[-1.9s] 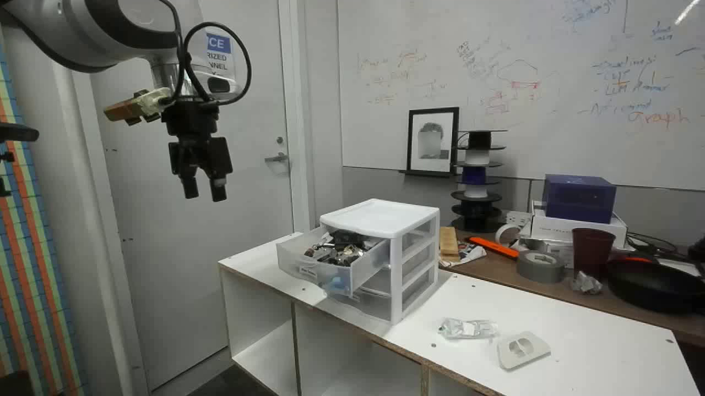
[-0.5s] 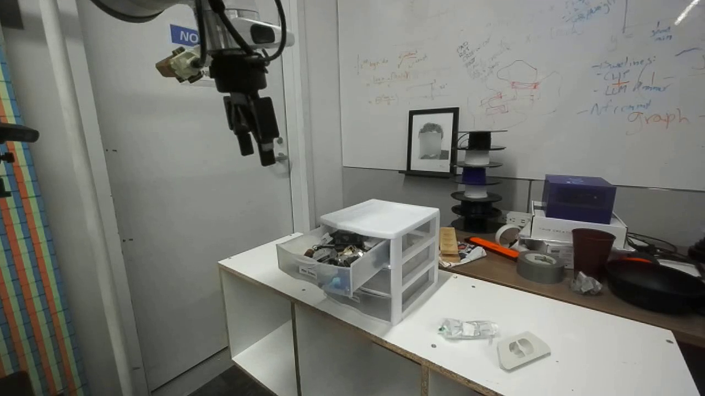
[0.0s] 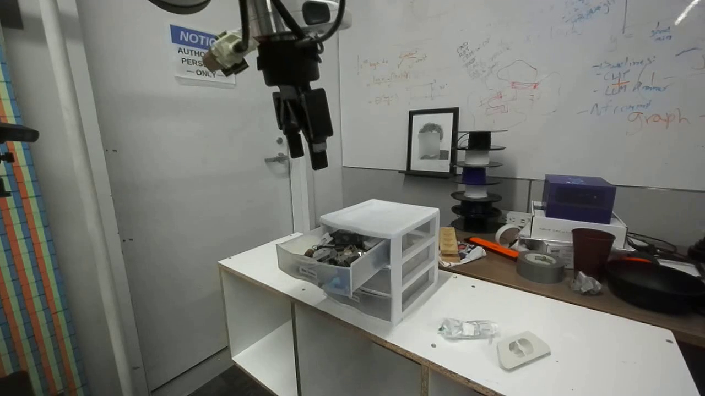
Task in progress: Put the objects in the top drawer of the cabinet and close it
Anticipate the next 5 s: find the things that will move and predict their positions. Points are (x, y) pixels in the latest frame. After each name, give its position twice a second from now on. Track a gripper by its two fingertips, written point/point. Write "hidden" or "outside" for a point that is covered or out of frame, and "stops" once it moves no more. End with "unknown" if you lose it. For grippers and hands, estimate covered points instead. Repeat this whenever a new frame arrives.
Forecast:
gripper: (321, 168)/(299, 158) (407, 241)/(367, 220) (502, 281)/(448, 254) (466, 289)/(433, 259) (459, 292)/(433, 259) (454, 311)/(433, 273) (474, 342)/(454, 297) (474, 323)/(456, 282) (470, 335)/(452, 294) (470, 346)/(457, 316) (463, 333)/(459, 326)

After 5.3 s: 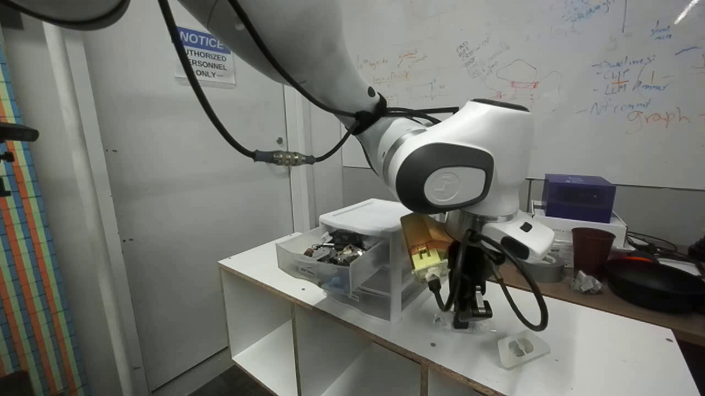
clear plastic packet: (463, 320) (454, 270) (442, 214) (370, 190) (330, 214) (323, 229) (323, 236) (328, 239) stops
gripper: (460, 329)/(458, 326) (468, 288)/(467, 286) (445, 223)/(444, 222) (368, 193)/(368, 193) (328, 220)/(327, 220) (322, 233)/(321, 233) (326, 241)/(318, 237) (345, 228)/(325, 217) (411, 204)/(389, 183) (513, 251)/(475, 215) (522, 277)/(481, 243)

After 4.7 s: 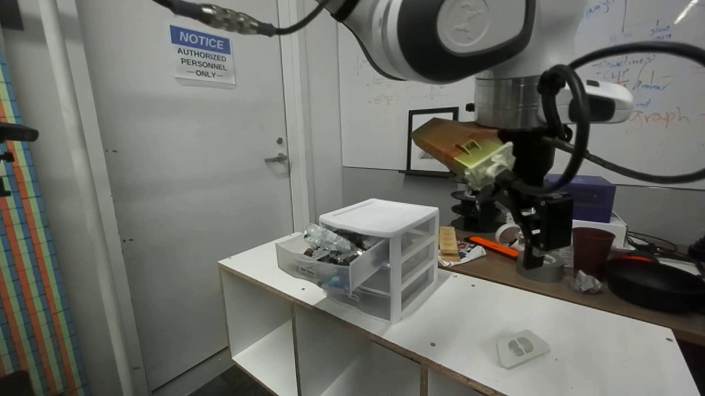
off-white outlet cover plate: (523, 350) (523, 350) (523, 350) (525, 351) (535, 357) (544, 363) (549, 357) stops
gripper: (532, 268)/(487, 232) (516, 291)/(476, 259) (528, 316)/(482, 285) (534, 341)/(486, 307) (551, 375)/(498, 338) (558, 380)/(530, 361) (559, 368)/(537, 355) (566, 305)/(547, 295) (529, 249)/(527, 248) (532, 264)/(512, 253) (546, 315)/(504, 282)

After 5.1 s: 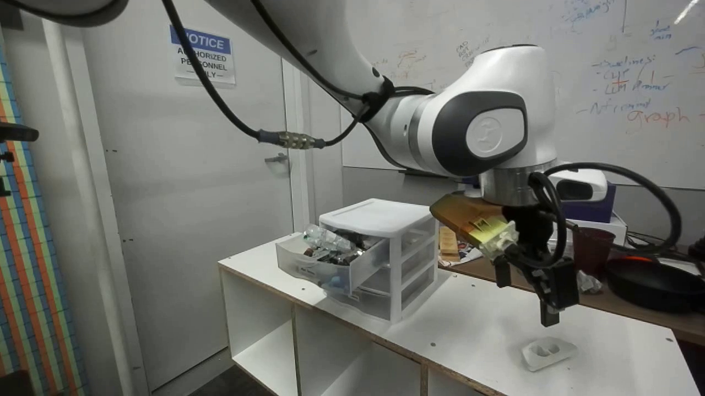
off-white outlet cover plate: (549, 353) (549, 353) (549, 353) (549, 353) (543, 328) (535, 291) (527, 253) (498, 205) (416, 193) (334, 221) (316, 229)
gripper: (549, 322)/(504, 288) (557, 341)/(512, 306) (574, 364)/(525, 325) (577, 381)/(528, 343) (565, 370)/(543, 353) (566, 364)/(546, 348) (552, 277)/(537, 266) (512, 210)/(499, 202) (432, 188)/(419, 183) (335, 234)/(324, 229) (324, 232)/(313, 228)

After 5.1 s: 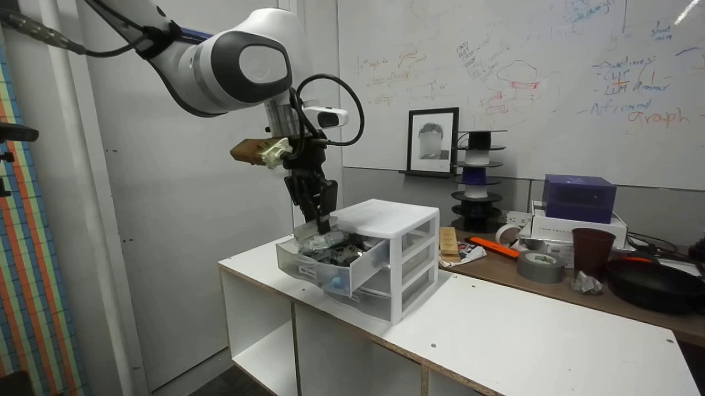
off-white outlet cover plate: (315, 229) (315, 235) (327, 233) (338, 236) (341, 248) (345, 258) stops
gripper: (324, 232)/(313, 228) (326, 239)/(314, 235) (339, 238)/(328, 232) (351, 240)/(340, 234) (350, 247)/(339, 241) (357, 243)/(333, 229) (345, 226)/(323, 212) (301, 205)/(278, 197) (262, 227)/(237, 219) (237, 263)/(211, 251) (252, 270)/(223, 258)

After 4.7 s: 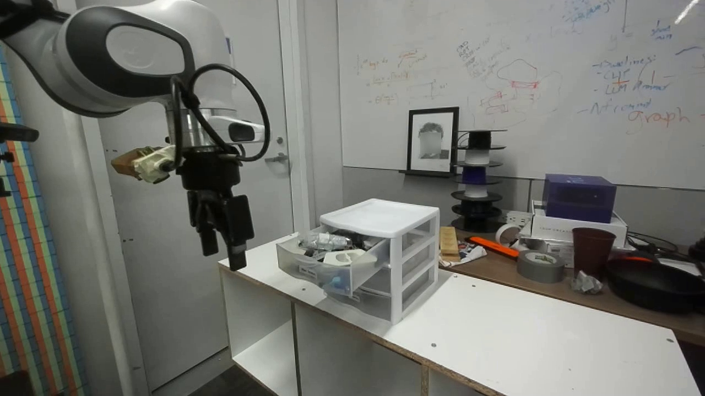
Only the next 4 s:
clear plastic packet: (325, 241) (325, 241) (330, 239) (339, 237) (345, 235) hidden hidden hidden hidden
off-white outlet cover plate: (345, 259) (345, 259) (349, 256) (355, 252) (359, 250) hidden hidden hidden hidden
translucent plastic drawer: (338, 257) (338, 257) (342, 255) (349, 251) (359, 246) (377, 235) stops
gripper: (239, 267)/(213, 255) (267, 274)/(235, 261) (286, 290)/(261, 280) (300, 276)/(298, 275) (324, 267)/(322, 266) (344, 258)/(343, 257) (345, 259)/(342, 258) (354, 249)/(333, 243) (309, 245)/(281, 238)

